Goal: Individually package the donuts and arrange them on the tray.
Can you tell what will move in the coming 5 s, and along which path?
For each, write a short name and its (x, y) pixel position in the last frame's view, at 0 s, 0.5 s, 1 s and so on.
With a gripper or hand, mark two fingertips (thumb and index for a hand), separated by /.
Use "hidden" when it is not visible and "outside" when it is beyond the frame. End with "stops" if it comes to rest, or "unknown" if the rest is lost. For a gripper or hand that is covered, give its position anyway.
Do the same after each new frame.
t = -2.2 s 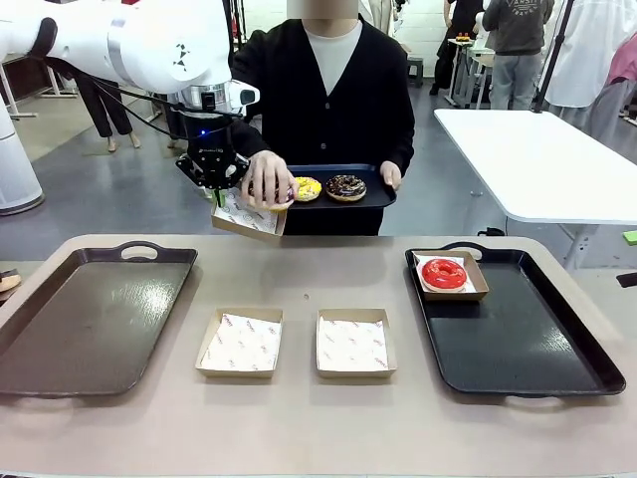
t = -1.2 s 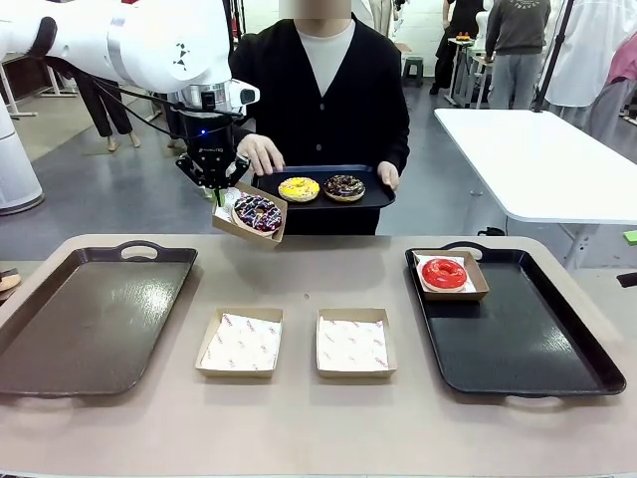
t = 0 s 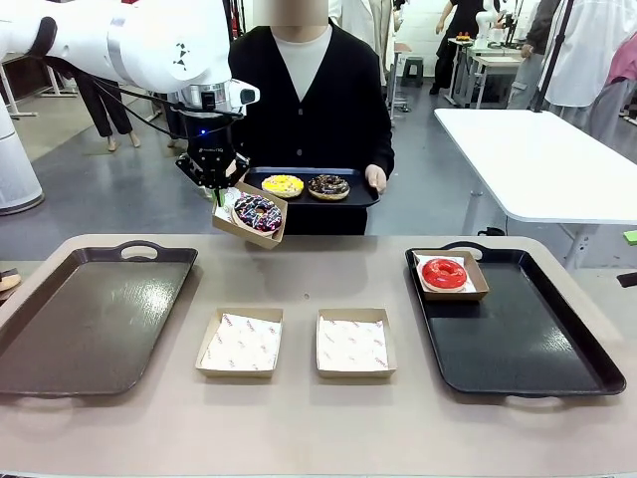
dark donut with pink and white sprinkles: (257, 214) (245, 212) (205, 212) (150, 215) (135, 225) (140, 238) (141, 241) (141, 241) (143, 249) (144, 256) (147, 261)
chocolate donut with golden sprinkles: (328, 187) (333, 185) (339, 185) (343, 186) (346, 187) (346, 188) (347, 187) (347, 186) stops
yellow frosted donut: (283, 185) (287, 183) (293, 183) (297, 184) stops
paper-lined cardboard box: (250, 214) (238, 211) (197, 210) (141, 213) (125, 223) (130, 235) (131, 237) (131, 237) (133, 246) (135, 255) (138, 260)
small navy serving tray: (306, 186) (311, 185) (317, 185) (321, 186) (323, 186) stops
hand on the left: (244, 171)/(237, 184) (245, 176)/(238, 183) (249, 180)/(241, 184) (253, 180)/(245, 186) (255, 181)/(247, 187) (255, 182)/(248, 188) (256, 181)/(248, 187) stops
hand on the right: (373, 185)/(380, 191) (377, 183)/(385, 189) (384, 183)/(391, 189) (388, 184)/(395, 191) (391, 185)/(398, 192) (391, 186)/(399, 192) (392, 186)/(400, 192) (393, 185)/(400, 192) stops
robot's left gripper: (220, 205)/(220, 205) (219, 205)/(218, 205) (160, 178)/(160, 178) (105, 199)/(104, 199) (91, 217)/(90, 217) (103, 230)/(102, 230) (103, 231)/(102, 231) (103, 231)/(102, 231) (106, 237)/(105, 237) (109, 251)/(108, 251) (111, 254)/(111, 254)
robot's right gripper: (618, 281)/(622, 241) (617, 282)/(619, 243) (614, 263)/(594, 236) (552, 265)/(508, 251) (494, 278)/(444, 265) (470, 298)/(421, 286) (474, 290)/(425, 278) (474, 290)/(425, 278) (457, 298)/(405, 296) (435, 310)/(384, 311) (425, 320)/(374, 321)

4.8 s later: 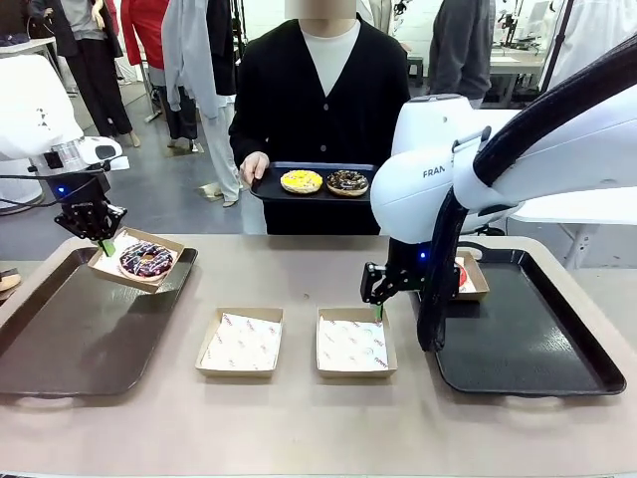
dark donut with pink and white sprinkles: (145, 261) (150, 262) (151, 262) (153, 265) (156, 265) (157, 265) (157, 267) (157, 270) stops
paper-lined cardboard box: (136, 260) (140, 259) (142, 259) (145, 262) (149, 264) (148, 264) (148, 266) (148, 269) stops
paper-lined cardboard box: (355, 343) (355, 343) (355, 343) (355, 343) (355, 343) (355, 343) (355, 343) (355, 342) (355, 341) (355, 340) (369, 289)
robot's left gripper: (109, 255)/(109, 255) (114, 255)/(114, 255) (116, 255)/(115, 255) (117, 257)/(117, 257) (122, 258)/(122, 258) (122, 260)/(121, 260) (122, 261)/(121, 261) (137, 258)/(105, 260) (140, 257)/(102, 258) (140, 255)/(100, 257) (124, 234)/(86, 244)
robot's right gripper: (429, 316)/(378, 318) (416, 322)/(366, 320) (415, 334)/(366, 330) (410, 339)/(362, 335) (411, 339)/(363, 335) (410, 340)/(362, 336) (405, 342)/(366, 339) (392, 344)/(378, 343) (385, 343)/(385, 343) (385, 343)/(385, 343) (403, 293)/(402, 293)

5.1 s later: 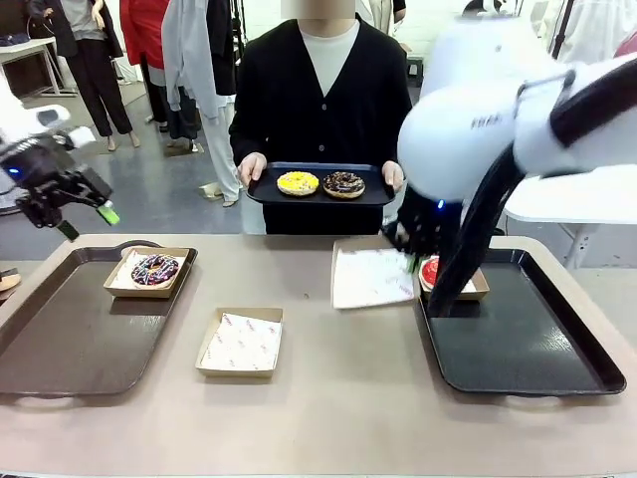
chocolate donut with golden sprinkles: (343, 184) (342, 183) (339, 182) (337, 182) (332, 168) (327, 151) (327, 147) (344, 200) (342, 214) stops
yellow frosted donut: (298, 183) (296, 182) (295, 181) (293, 181) (293, 182) (293, 182) (294, 183) (299, 189) (300, 188) (294, 187) (283, 185)
paper-lined cardboard box: (374, 272) (379, 224) (354, 209) (348, 211) (346, 212) stops
small navy serving tray: (320, 184) (320, 183) (317, 182) (315, 182) (315, 183) (315, 183) (317, 184) (322, 188) (323, 188) (317, 188) (305, 187)
hand on the left: (255, 179)/(247, 185) (255, 177)/(245, 184) (254, 175)/(242, 185) (316, 153)/(302, 168) (333, 143)/(318, 157) (338, 137)/(323, 147) (346, 141)/(333, 151) (366, 186)/(358, 209) (313, 175)/(304, 193) (243, 179)/(239, 194) (237, 182)/(230, 189)
hand on the right: (389, 182)/(396, 188) (387, 182)/(394, 188) (385, 181)/(392, 187) (384, 181)/(390, 187) (383, 182)/(390, 188) (383, 182)/(390, 188) (384, 183)/(391, 189) (388, 185)/(395, 191) (389, 185)/(395, 191) (383, 184)/(390, 190) (373, 183)/(380, 190)
robot's left gripper: (116, 228)/(79, 241) (47, 207)/(29, 239) (29, 224)/(26, 262) (25, 229)/(25, 269) (30, 227)/(31, 267) stops
robot's right gripper: (409, 275)/(408, 275) (416, 220)/(415, 220) (389, 205)/(389, 205) (381, 207)/(380, 207) stops

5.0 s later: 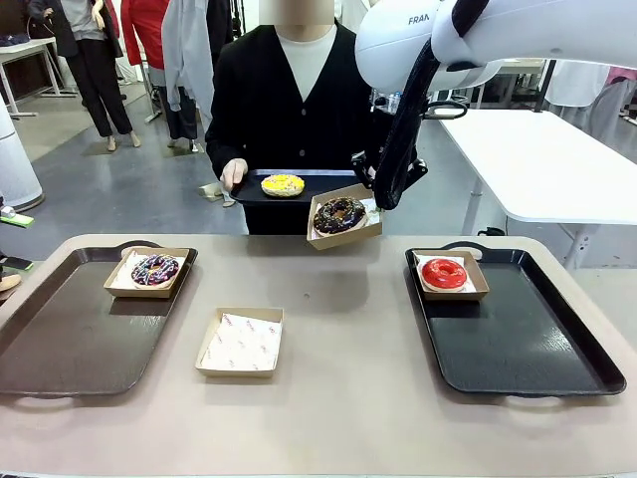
chocolate donut with golden sprinkles: (339, 216) (356, 213) (445, 225) (496, 281) (495, 318) (491, 324) (490, 327) (490, 327) (490, 327) (488, 327) (484, 329)
yellow frosted donut: (283, 185) (281, 186) (287, 185) (292, 186) (295, 188) stops
paper-lined cardboard box: (344, 216) (364, 211) (456, 221) (509, 275) (509, 313) (504, 319) (502, 322) (502, 322) (502, 322) (500, 322) (497, 324)
small navy serving tray: (305, 187) (304, 187) (311, 187) (316, 188) stops
hand on the left: (237, 182)/(230, 189) (235, 183)/(228, 190) (241, 180)/(235, 188) (247, 180)/(240, 187) stops
hand on the right: (373, 183)/(380, 190) (372, 183)/(379, 190) (379, 184)/(387, 191) (385, 186)/(393, 193) stops
robot's left gripper: (30, 227)/(31, 267) (34, 213)/(28, 252) (82, 196)/(56, 229) (143, 213)/(102, 229) (183, 243)/(139, 247) (203, 281)/(159, 283) (223, 310)/(179, 310) (226, 321)/(181, 319) (226, 320)/(182, 318) (227, 320)/(182, 317) (236, 319)/(191, 316)
robot's right gripper: (379, 209)/(378, 209) (398, 202)/(397, 202) (489, 216)/(488, 216) (538, 265)/(537, 265) (540, 303)/(539, 303) (533, 314)/(532, 314) stops

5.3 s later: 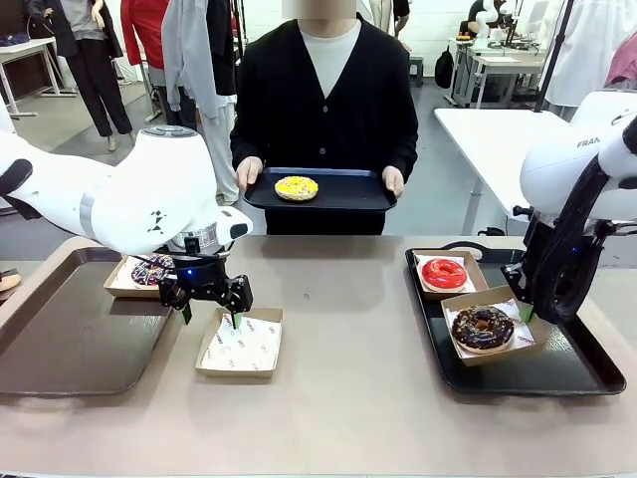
paper-lined cardboard box: (241, 343) (241, 343) (241, 343) (243, 342) (246, 340) (249, 339) (249, 297) (254, 250) (266, 239) (268, 230) (267, 230)
hand on the left: (251, 182)/(244, 188) (250, 182)/(243, 188) (250, 181)/(243, 187) (250, 181)/(243, 187) (250, 180)/(243, 186) (250, 179)/(243, 185) (250, 177)/(243, 183) (251, 174)/(244, 182) (251, 173)/(245, 181) (271, 159)/(261, 169) (307, 178)/(296, 189)
robot's left gripper: (236, 326)/(190, 322) (237, 333)/(191, 329) (230, 336)/(201, 335) (229, 335)/(205, 335) (219, 338)/(217, 338) (219, 337)/(218, 337) (213, 283)/(212, 283) (225, 233)/(225, 233) (239, 231)/(239, 231) (242, 220)/(241, 220) (241, 221)/(240, 221)
robot's right gripper: (525, 318)/(524, 318) (517, 318)/(517, 318) (526, 320)/(504, 317) (532, 320)/(499, 316) (543, 318)/(494, 311) (550, 316)/(501, 309) (600, 304)/(564, 280) outside outside outside outside

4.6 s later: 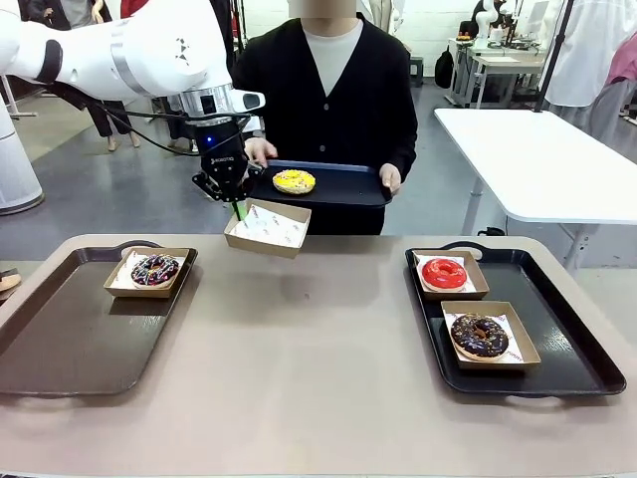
yellow frosted donut: (294, 181) (295, 186) (292, 198) (289, 211) (273, 229) (272, 234) (229, 243) (174, 253) (120, 271) (81, 312) (85, 331)
paper-lined cardboard box: (268, 228) (267, 231) (267, 231) (267, 230) (267, 232) (267, 233) (220, 241) (161, 252) (104, 269) (65, 311) (72, 330)
small navy serving tray: (317, 183) (317, 186) (319, 186) (320, 185) (320, 186) (323, 185) (318, 184) (312, 184) (317, 182) (371, 173) (416, 161)
hand on the left: (276, 155)/(265, 166) (315, 184)/(304, 195) (316, 196)/(303, 206) (318, 207)/(302, 218) (305, 227)/(286, 241) (270, 181)/(260, 190) (254, 171)/(246, 180) (244, 174)/(237, 184) (248, 177)/(242, 188) (309, 177)/(310, 188) (368, 170)/(372, 181)
hand on the right: (385, 185)/(393, 192) (385, 185)/(393, 191) (386, 185)/(394, 191) (386, 185)/(394, 191) (386, 184)/(394, 190) (389, 183)/(396, 189) (384, 182)/(391, 188) (378, 182)/(385, 188) (379, 177)/(387, 183) (411, 157)/(423, 162) (437, 140)/(451, 144)
robot's left gripper: (241, 220)/(241, 220) (241, 221)/(240, 221) (240, 221)/(240, 221) (240, 221)/(240, 221) (240, 221)/(240, 221) (240, 221)/(240, 221) (240, 221)/(240, 221) (180, 212)/(179, 212) (73, 252)/(73, 252) (30, 297)/(30, 297) (38, 314)/(37, 314)

